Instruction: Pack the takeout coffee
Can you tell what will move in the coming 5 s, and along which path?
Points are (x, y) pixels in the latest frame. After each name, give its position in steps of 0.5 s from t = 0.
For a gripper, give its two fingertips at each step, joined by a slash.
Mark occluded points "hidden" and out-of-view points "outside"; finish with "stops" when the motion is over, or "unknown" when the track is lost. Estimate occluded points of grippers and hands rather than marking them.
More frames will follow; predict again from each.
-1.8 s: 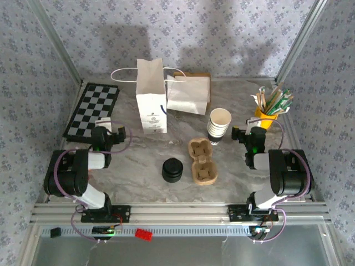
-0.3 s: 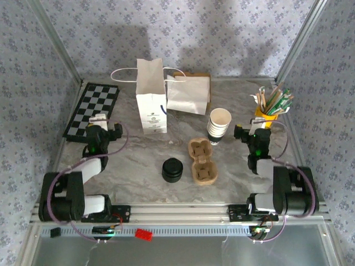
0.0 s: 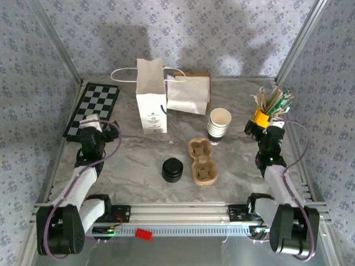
single paper cup: (219, 122) (219, 122) (219, 122) (219, 122) (219, 122) (218, 120) (218, 114) (217, 109) (214, 105) (212, 101) (197, 112)
stack of paper cups: (218, 127) (218, 127) (218, 127) (218, 127) (218, 127) (218, 125) (217, 119) (218, 115) stops
robot's left gripper: (92, 127)/(111, 122) (96, 144)/(111, 132) (124, 149)/(141, 145) (144, 145)/(163, 145) (146, 140)/(165, 141) (146, 140)/(165, 141) (146, 138)/(166, 139) (147, 136)/(167, 137) (145, 136)/(165, 137) (139, 136)/(160, 137) (128, 142)/(150, 143)
robot's right gripper: (253, 122)/(271, 130) (247, 133)/(262, 144) (238, 126)/(254, 134) (229, 118)/(239, 121) (228, 118)/(232, 119) (230, 115)/(230, 115) (228, 108)/(228, 108) (230, 102)/(230, 102) (237, 96)/(237, 96) (236, 89)/(236, 89) (206, 111)/(206, 111)

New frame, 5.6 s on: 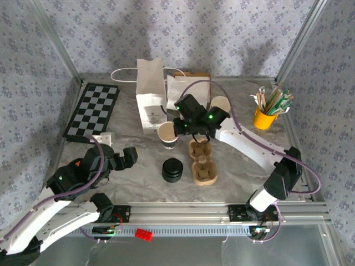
single paper cup: (168, 135) (178, 144) (183, 142) stops
single black lid: (172, 166) (172, 166) (172, 166) (172, 166) (172, 166) (172, 166) (173, 165) (176, 157) (179, 150) (182, 144) (182, 143)
robot's left gripper: (111, 152)/(133, 149) (117, 152)/(138, 150) (118, 152)/(139, 149) (119, 152)/(140, 149) (118, 152)/(139, 150) (117, 155)/(138, 153) (116, 156)/(136, 153) (115, 156)/(136, 153) (115, 155)/(136, 151) (124, 149)/(144, 146) (127, 146)/(148, 143)
robot's right gripper: (178, 127)/(178, 127) (188, 136)/(188, 136) (193, 136)/(193, 136) (190, 133)/(198, 133) (172, 155)/(188, 150) (165, 166)/(184, 161) (166, 166)/(182, 162) (165, 166)/(181, 163) (165, 160)/(181, 157) (176, 140)/(192, 137) (177, 137)/(192, 133)

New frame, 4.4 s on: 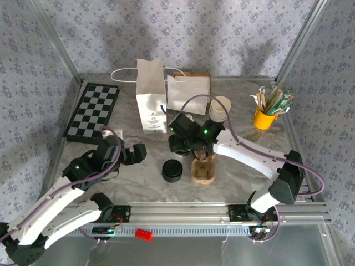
robot's left gripper: (122, 150)/(142, 147) (128, 146)/(148, 143) (127, 146)/(147, 143) (127, 146)/(147, 143) (127, 146)/(147, 143) (145, 143)/(156, 141) (168, 138)/(175, 138) (174, 135)/(180, 135) (175, 132)/(179, 132) (175, 135)/(178, 134) (176, 135)/(178, 135)
robot's right gripper: (174, 144)/(191, 141) (177, 136)/(192, 132) (175, 140)/(190, 136) (177, 142)/(193, 136) (176, 142)/(194, 136) (184, 133)/(198, 130) (187, 131)/(195, 130) (185, 132)/(192, 132) (187, 131)/(191, 131) (187, 134)/(189, 134) (186, 134)/(192, 134)

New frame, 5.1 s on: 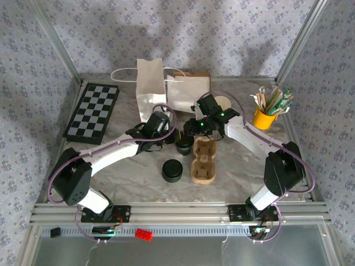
robot's right gripper: (185, 132)/(192, 132) (184, 132)/(189, 132) (186, 134)/(189, 135) (188, 138)/(194, 139) (186, 146)/(193, 146) (186, 146)/(192, 145) (187, 146)/(192, 146) (188, 138)/(196, 138) (185, 132)/(191, 132) stops

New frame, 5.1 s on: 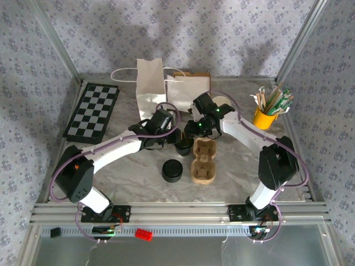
single paper cup: (184, 144) (184, 145) (184, 145) (185, 144) (186, 140) (187, 136) stops
single black lid: (184, 140) (184, 141) (184, 141) (185, 140) (186, 136) (187, 132) stops
robot's left gripper: (175, 136)/(179, 136) (172, 134)/(178, 134) (174, 142)/(179, 141) (176, 140)/(180, 139) (179, 132)/(183, 131) (179, 130)/(183, 130) (176, 129)/(181, 128) (168, 139)/(173, 138) (164, 141)/(170, 140) (163, 142)/(169, 141) (162, 142)/(168, 142)
robot's right gripper: (187, 135)/(191, 135) (187, 139)/(193, 139) (187, 146)/(193, 146) (187, 146)/(193, 146) (189, 141)/(195, 141) (189, 136)/(197, 136) (193, 134)/(205, 134) (201, 154)/(213, 155) (200, 156)/(209, 158) (200, 157)/(209, 158) (203, 155)/(210, 156)

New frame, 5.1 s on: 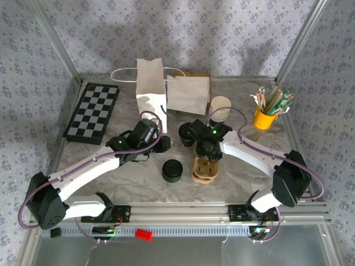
stack of black lids: (172, 171) (172, 171) (172, 171) (172, 171) (172, 171) (172, 171) (172, 171) (172, 171) (168, 171) (161, 171) (131, 170)
single cardboard cup carrier: (206, 155) (206, 156) (205, 158) (205, 159) (205, 159) (205, 159) (211, 155) (218, 153) (221, 152) (221, 152) (220, 150)
robot's left gripper: (161, 142)/(168, 142) (161, 143)/(168, 142) (160, 143)/(168, 143) (161, 144)/(168, 143) (161, 143)/(168, 143) (160, 144)/(168, 143) (162, 150)/(170, 150) (179, 164)/(185, 165) (175, 165)/(181, 166) (162, 164)/(168, 166) (124, 163)/(131, 163)
robot's right gripper: (204, 154)/(211, 154) (205, 156)/(212, 155) (202, 157)/(212, 157) (202, 157)/(213, 158) (201, 157)/(210, 158) (202, 157)/(208, 158) (207, 153)/(213, 154) (215, 150)/(221, 151) stops

